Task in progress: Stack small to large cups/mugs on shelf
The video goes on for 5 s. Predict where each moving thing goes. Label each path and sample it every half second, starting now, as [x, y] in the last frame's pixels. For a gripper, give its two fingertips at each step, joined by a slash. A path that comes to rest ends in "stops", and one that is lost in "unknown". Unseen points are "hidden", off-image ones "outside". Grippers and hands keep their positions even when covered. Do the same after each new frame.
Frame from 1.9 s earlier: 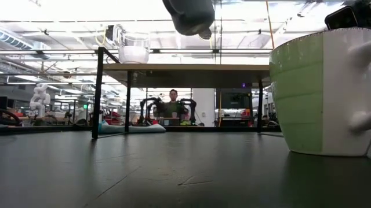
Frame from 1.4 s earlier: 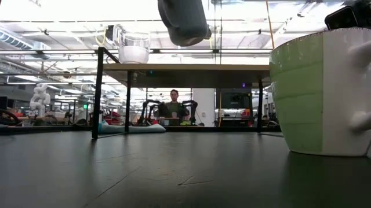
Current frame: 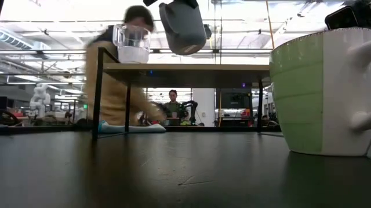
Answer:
gray mug: [183, 28] [177, 31] [174, 36] [177, 41] [177, 43] [176, 46] stops
left gripper: [195, 8]/[190, 8] [190, 13]/[184, 13] [188, 19]/[183, 18] [191, 25]/[186, 25] [192, 29]/[187, 28] [191, 34]/[186, 34] [189, 39]/[184, 38] stops

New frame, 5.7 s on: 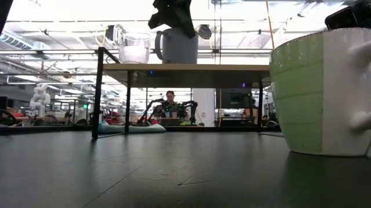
left gripper: [192, 38]/[187, 37] [192, 39]/[186, 38] [191, 41]/[186, 40] [194, 31]/[188, 33] [196, 19]/[191, 24] [185, 24]/[181, 28] [182, 25]/[177, 29] [181, 28]/[177, 30] [181, 28]/[177, 31] [181, 28]/[177, 31] [182, 39]/[178, 38]

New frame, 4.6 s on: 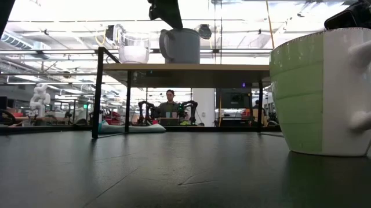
left gripper: [181, 28]/[177, 31] [183, 41]/[178, 40] [183, 44]/[179, 43] [187, 42]/[183, 41] [188, 41]/[183, 40] [188, 41]/[183, 40] [190, 39]/[182, 39] [183, 15]/[179, 24] outside outside [125, 7]/[122, 10]

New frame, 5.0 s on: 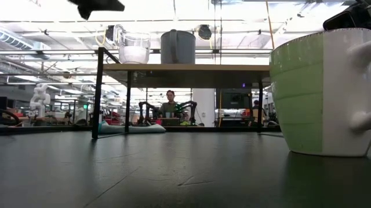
left gripper: [125, 7]/[122, 10] [113, 26]/[111, 29] [104, 44]/[102, 47] [100, 57]/[99, 61] [99, 61]/[98, 64] [99, 61]/[98, 64] [99, 64]/[98, 67] stops
right gripper: [296, 60]/[297, 64] [296, 58]/[298, 61] [297, 57]/[298, 60] [297, 59]/[298, 62] [301, 62]/[304, 66] [314, 53]/[315, 59] [330, 25]/[324, 35] [345, 8]/[323, 17] [350, 3]/[320, 9] [348, 1]/[319, 3] [345, 0]/[318, 1]

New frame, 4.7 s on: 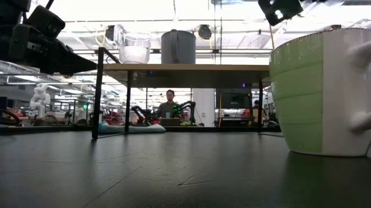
left gripper: [99, 65]/[97, 68] [99, 63]/[98, 66] [99, 60]/[98, 64] [99, 60]/[98, 63] [99, 60]/[98, 63] [99, 60]/[98, 63] [100, 56]/[99, 60] [101, 28]/[101, 33] [101, 23]/[101, 28] stops
right gripper: [348, 0]/[319, 0] [343, 0]/[317, 2] [339, 0]/[316, 5] [327, 28]/[311, 36] [318, 51]/[307, 61] [318, 51]/[307, 61] [318, 51]/[307, 61] [312, 49]/[304, 60] [311, 49]/[304, 60] [314, 47]/[305, 59] [317, 46]/[305, 58]

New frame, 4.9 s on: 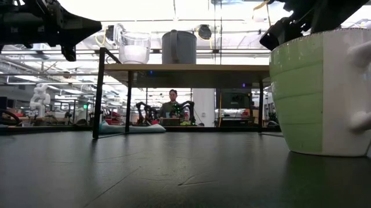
green and white mug: [328, 92] [328, 92] [328, 92] [328, 92] [329, 92] [330, 92] [332, 92] [337, 92] [340, 80] [318, 52] [281, 15]
right gripper: [317, 46]/[305, 58] [317, 44]/[305, 57] [317, 44]/[305, 57] [323, 56]/[309, 65] [326, 60]/[313, 68] [328, 64]/[316, 69] [325, 65]/[317, 69] [321, 66]/[314, 70] [317, 56]/[311, 60] [312, 43]/[305, 48] outside

